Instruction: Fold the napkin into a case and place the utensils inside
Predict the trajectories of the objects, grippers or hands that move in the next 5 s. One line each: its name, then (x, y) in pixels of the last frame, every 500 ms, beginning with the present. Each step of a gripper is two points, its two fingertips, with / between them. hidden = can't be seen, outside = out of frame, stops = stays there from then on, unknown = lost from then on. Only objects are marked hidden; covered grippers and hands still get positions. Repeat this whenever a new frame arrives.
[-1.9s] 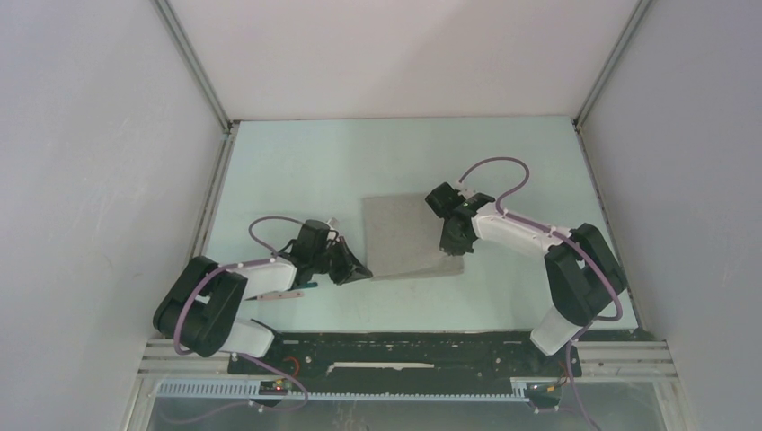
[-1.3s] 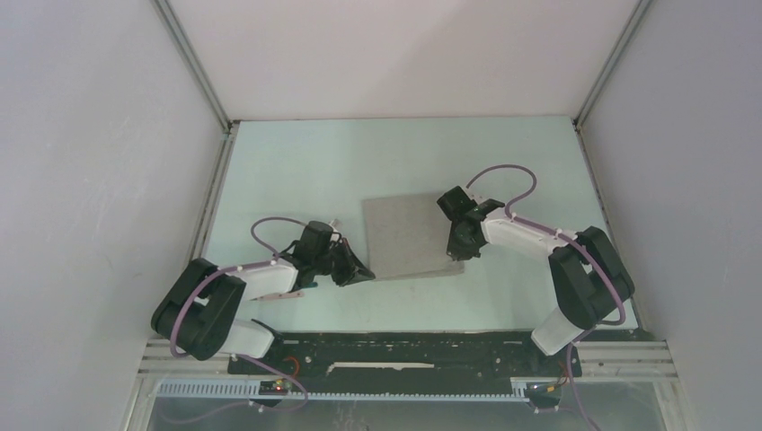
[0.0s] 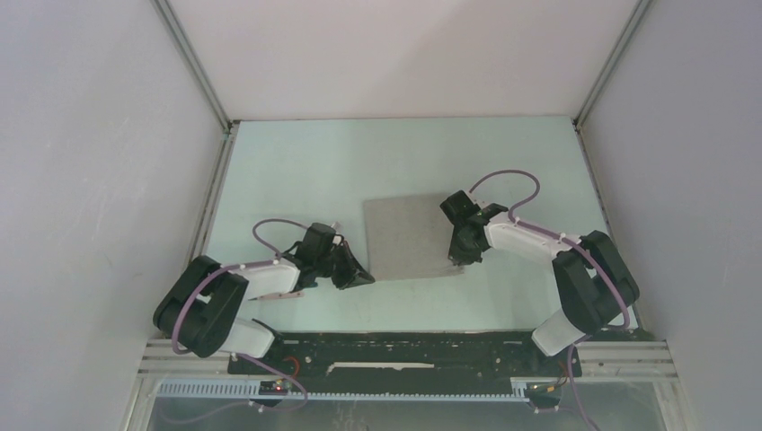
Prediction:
robot's left gripper: (373, 279)/(373, 279) (361, 286)/(378, 274) (380, 265)/(381, 264) (378, 273)/(378, 273) (359, 267)/(376, 257) (388, 202)/(400, 191) (366, 205)/(376, 191) (360, 203)/(371, 189) (374, 199)/(386, 185) (368, 214)/(378, 198) (366, 211)/(377, 195)
robot's right gripper: (459, 262)/(459, 262) (456, 260)/(472, 263) (433, 252)/(441, 255) (436, 255)/(448, 265) (448, 225)/(466, 237) (415, 185)/(427, 201) (420, 179)/(430, 196) (428, 175)/(436, 194) (412, 169)/(421, 186) (413, 180)/(421, 198) (431, 169)/(441, 187)

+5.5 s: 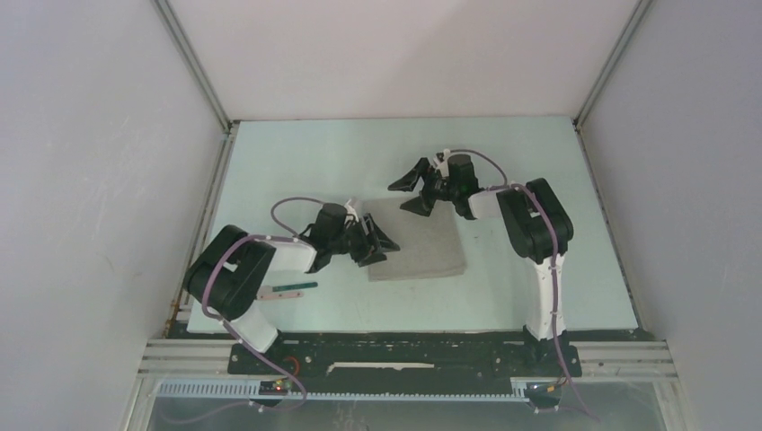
robot's left gripper: (386, 256)/(398, 247) (380, 264)/(392, 255) (358, 248)/(378, 239) (344, 269)/(364, 256) (361, 273)/(374, 265) (370, 278)/(376, 274) (377, 280)/(379, 278) stops
robot's right gripper: (391, 186)/(401, 204) (411, 191)/(423, 207) (455, 225)/(483, 235) (462, 252)/(484, 263) (458, 252)/(474, 262) (458, 255)/(469, 261) (461, 256)/(468, 261) stops

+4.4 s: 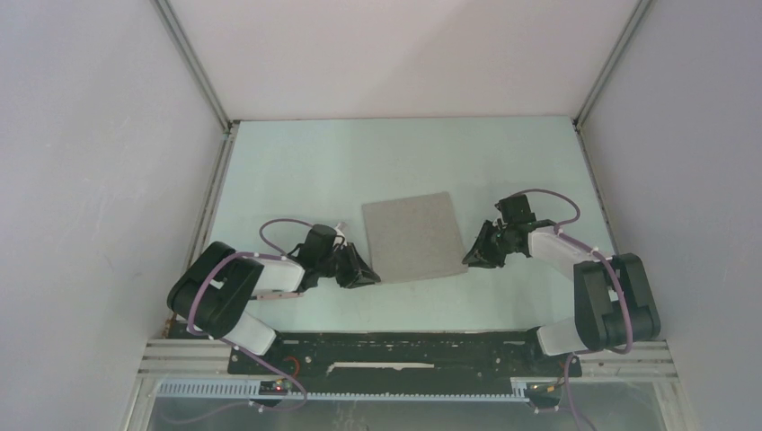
robot's right gripper: (464, 261)/(467, 263) (463, 262)/(466, 263) (462, 260)/(466, 262) (461, 261)/(464, 263) (461, 259)/(461, 259) (420, 235)/(420, 235) (381, 207)/(381, 207) (373, 208)/(373, 208) (372, 209)/(372, 209) (369, 206)/(369, 206) (365, 204)/(372, 209)

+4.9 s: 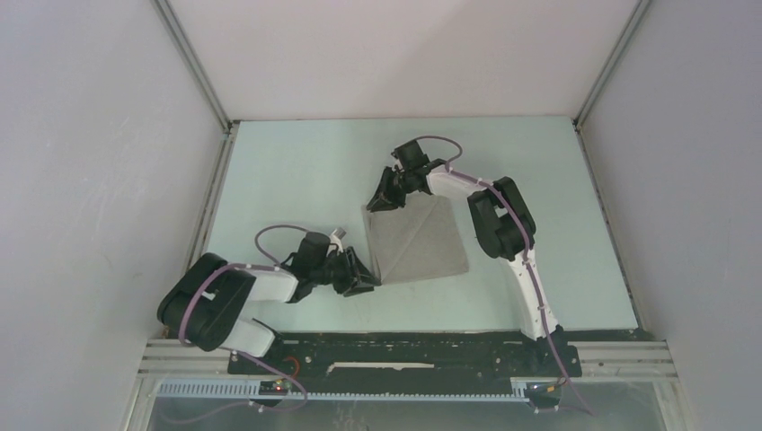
robot's left gripper: (372, 287)/(379, 282) (350, 281)/(364, 272) (383, 248)/(393, 242) (386, 268)/(396, 265) (378, 271)/(388, 268) (379, 268)/(391, 265) (351, 238)/(367, 230) (335, 254)/(354, 245) stops
robot's right gripper: (368, 208)/(371, 210) (374, 192)/(388, 200) (424, 174)/(436, 187) (415, 172)/(428, 185) (421, 179)/(436, 190) (427, 181)/(443, 192) (394, 194)/(410, 201) (368, 193)/(380, 194) (372, 202)/(382, 202) (369, 206)/(378, 205) (371, 208)/(379, 208)

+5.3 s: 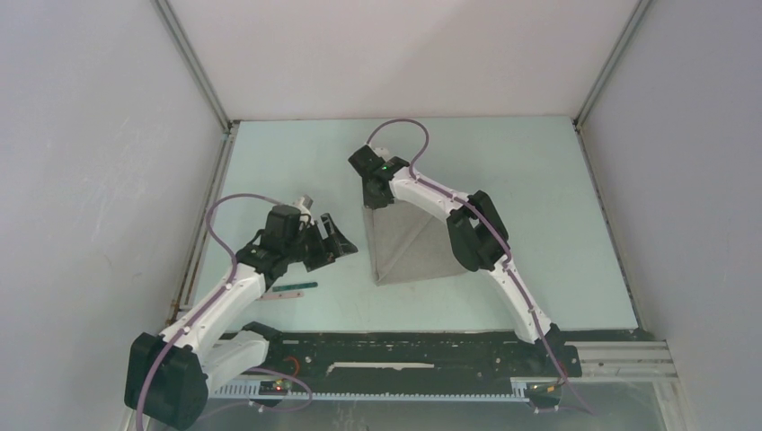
robot's left gripper: (335, 258)/(355, 248) (336, 258)/(356, 248) (337, 257)/(356, 247) (341, 257)/(360, 247) (398, 268)/(401, 267) (388, 272)/(391, 271) (383, 275)/(386, 274) (383, 275)/(386, 274) (381, 276)/(387, 273) (392, 255)/(394, 253) (385, 273)/(386, 273)
robot's right gripper: (375, 207)/(375, 207) (371, 207)/(371, 207) (366, 208)/(366, 208) (356, 203)/(370, 203) (429, 172)/(439, 179) (422, 178)/(429, 187) (421, 185)/(428, 193) (427, 184)/(436, 195) (395, 215)/(408, 222) (390, 222)/(398, 232) (396, 227)/(403, 238)

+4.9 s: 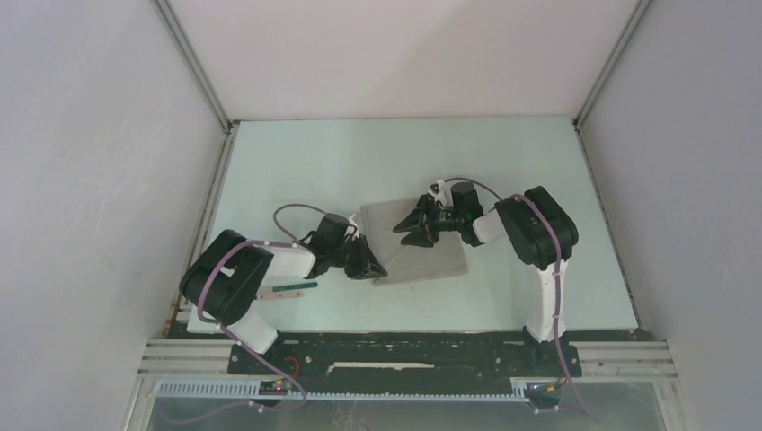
robot's left gripper: (385, 273)/(386, 273) (385, 273)/(386, 273) (384, 274)/(386, 273) (353, 230)/(367, 223) (341, 234)/(349, 229) (339, 240)/(346, 234) (336, 241)/(343, 235) (333, 239)/(347, 227) (322, 240)/(335, 226) stops
robot's right gripper: (395, 228)/(402, 239) (410, 207)/(415, 219) (431, 183)/(437, 196) (400, 200)/(415, 204) (370, 208)/(380, 208) (369, 212)/(376, 212) (365, 214)/(366, 214) (366, 226)/(388, 222) (363, 266)/(378, 261) (368, 272)/(377, 268) (371, 276)/(380, 272)

